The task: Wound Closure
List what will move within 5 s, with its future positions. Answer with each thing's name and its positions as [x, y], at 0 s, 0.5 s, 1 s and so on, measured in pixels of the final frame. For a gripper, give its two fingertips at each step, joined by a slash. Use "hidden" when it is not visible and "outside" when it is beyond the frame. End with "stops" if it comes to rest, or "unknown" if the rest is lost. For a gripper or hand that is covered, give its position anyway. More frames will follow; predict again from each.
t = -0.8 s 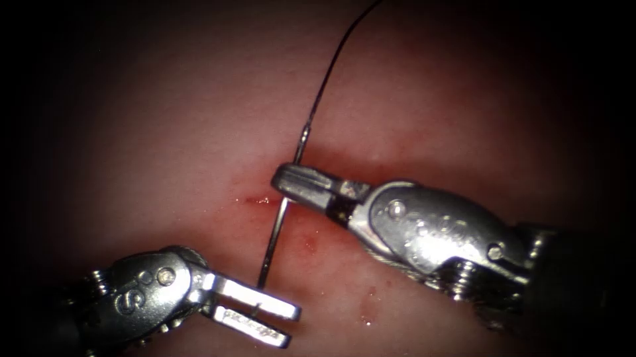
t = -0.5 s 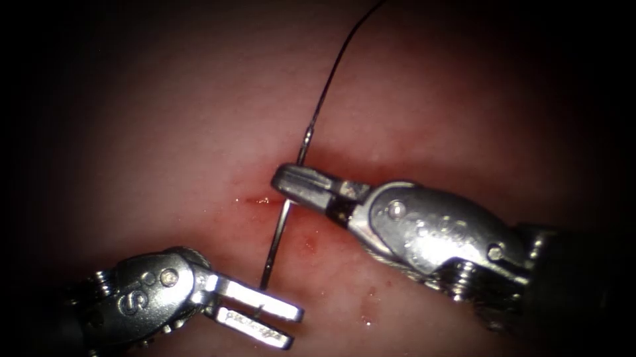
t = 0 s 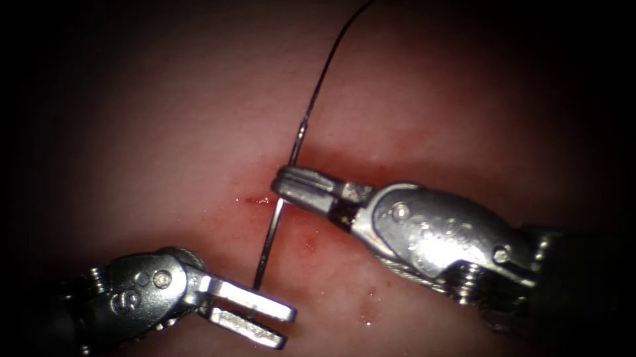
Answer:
curved suture needle: [275, 218] [257, 218] [262, 221] [277, 225] [284, 227] [286, 227] [288, 225] [306, 228] [338, 228] [355, 229] [365, 230]
dark suture thread: [331, 55] [304, 52] [316, 52] [332, 49] [340, 48] [336, 48] [331, 46] [332, 49] [353, 52] [365, 57] [368, 63]
left gripper: [294, 314]/[283, 343] [268, 321]/[258, 348] [263, 328]/[252, 352] [278, 335]/[267, 356] [286, 339]/[274, 356] [288, 340]/[276, 356] [291, 336]/[280, 356] [277, 280]/[243, 356] [237, 207]/[210, 321] [224, 176]/[218, 287] [227, 177]/[223, 277]
right gripper: [273, 185]/[280, 173] [273, 208]/[311, 140] [264, 196]/[304, 148] [258, 187]/[299, 147] [255, 190]/[295, 155] [258, 184]/[282, 163] [262, 174]/[275, 163] [281, 174]/[292, 162] [314, 165]/[324, 151] [330, 160]/[338, 144] [337, 160]/[344, 140]

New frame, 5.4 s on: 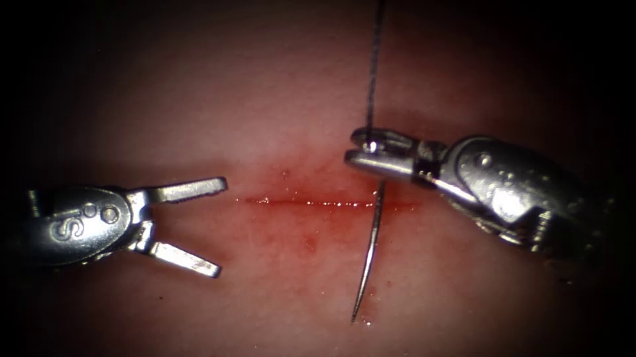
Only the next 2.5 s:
curved suture needle: [375, 229] [385, 223] [386, 221] [362, 185] [338, 149] [324, 127]
dark suture thread: [375, 67] [382, 73] [384, 73] [359, 66] [335, 59] [321, 55]
left gripper: [227, 183]/[219, 272] [225, 178]/[217, 264] [227, 178]/[220, 263] [229, 200]/[225, 262] [232, 222]/[230, 261] [234, 235]/[234, 260]
right gripper: [346, 157]/[352, 135] [357, 152]/[363, 129] [358, 150]/[365, 127] [334, 124]/[339, 101] [310, 99]/[314, 76] [295, 83]/[298, 60]

